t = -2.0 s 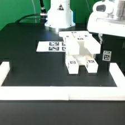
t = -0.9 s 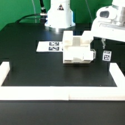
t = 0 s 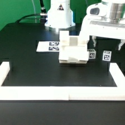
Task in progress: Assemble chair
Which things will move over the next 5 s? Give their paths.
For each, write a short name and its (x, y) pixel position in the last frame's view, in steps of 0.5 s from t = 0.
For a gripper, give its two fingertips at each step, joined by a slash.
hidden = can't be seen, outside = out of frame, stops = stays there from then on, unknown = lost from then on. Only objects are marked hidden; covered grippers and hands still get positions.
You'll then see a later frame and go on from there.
white toy chair: (74, 47) (68, 48) (68, 48) (68, 48) (68, 48) (68, 48) (68, 48) (68, 48) (68, 48) (69, 50) (69, 52)
gripper: (100, 47)/(118, 49) (91, 48)/(109, 50) (100, 47)/(118, 49) (100, 39)/(118, 40) (96, 35)/(115, 36) (82, 29)/(101, 29) (76, 28)/(95, 28) (64, 29)/(82, 29) (57, 32)/(76, 33) (57, 33)/(76, 33) (56, 39)/(75, 40)

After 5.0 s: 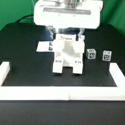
white toy chair: (69, 52) (69, 53) (69, 53) (69, 53) (69, 53) (69, 53) (67, 53) (64, 56) (63, 58) (61, 60) (59, 62)
gripper: (56, 39)/(75, 40) (55, 42)/(76, 43) (61, 36)/(81, 37) (62, 33)/(81, 34) (62, 31)/(81, 31) (61, 33)/(80, 33) (59, 37)/(77, 38) (56, 39)/(75, 41) (54, 42)/(74, 43) (54, 42)/(74, 43) (48, 45)/(69, 46)

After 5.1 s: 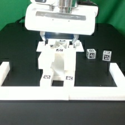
white cube nut with markers: (107, 56) (107, 56) (107, 56) (107, 56) (107, 56) (107, 56) (107, 56) (107, 56) (107, 56) (107, 53) (108, 47)
gripper: (48, 45)/(69, 47) (55, 39)/(76, 40) (74, 35)/(95, 37) (75, 35)/(95, 37) (96, 37)/(115, 39) (97, 39)/(116, 41) (105, 48)/(123, 50) (103, 52)/(120, 55) (101, 53)/(118, 56) (104, 54)/(114, 56) (106, 54)/(113, 55)

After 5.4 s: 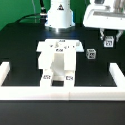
white cube nut with markers: (109, 42) (107, 37) (103, 33) (98, 28) (89, 26) (78, 25) (73, 29) (71, 35) (71, 39) (70, 39) (72, 41)
gripper: (106, 40)/(114, 41) (102, 34)/(111, 34) (97, 28)/(106, 29) (93, 25)/(102, 25) (76, 19)/(86, 19) (73, 21)/(83, 21) (67, 30)/(78, 31) (66, 32)/(76, 33) (66, 37)/(76, 38) (64, 36)/(74, 37) (67, 39)/(77, 40)

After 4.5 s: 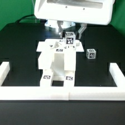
white cube nut with markers: (70, 39) (72, 41) (71, 42) (70, 43) (70, 43) (70, 43) (70, 43) (71, 44) (73, 44) (73, 44) (74, 45)
gripper: (64, 36)/(74, 37) (67, 39)/(77, 40) (66, 40)/(76, 41) (65, 41)/(75, 43) (65, 41)/(75, 43) (65, 41)/(75, 43) (65, 41)/(75, 43) (65, 41)/(75, 43) (66, 40)/(74, 43) (65, 40)/(76, 44) (62, 39)/(82, 45)

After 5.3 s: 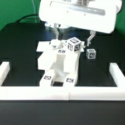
white toy chair: (60, 63) (60, 63) (60, 63) (59, 63) (59, 63) (59, 63) (60, 63) (61, 63) (62, 63) (63, 63) (63, 62)
gripper: (62, 40)/(84, 44) (62, 41)/(85, 43) (60, 43)/(82, 44) (65, 44)/(78, 45) (67, 44)/(77, 45) (67, 43)/(77, 45) (68, 43)/(77, 46) (69, 43)/(76, 46) (72, 43)/(76, 46) (73, 43)/(77, 47) (69, 41)/(84, 48)

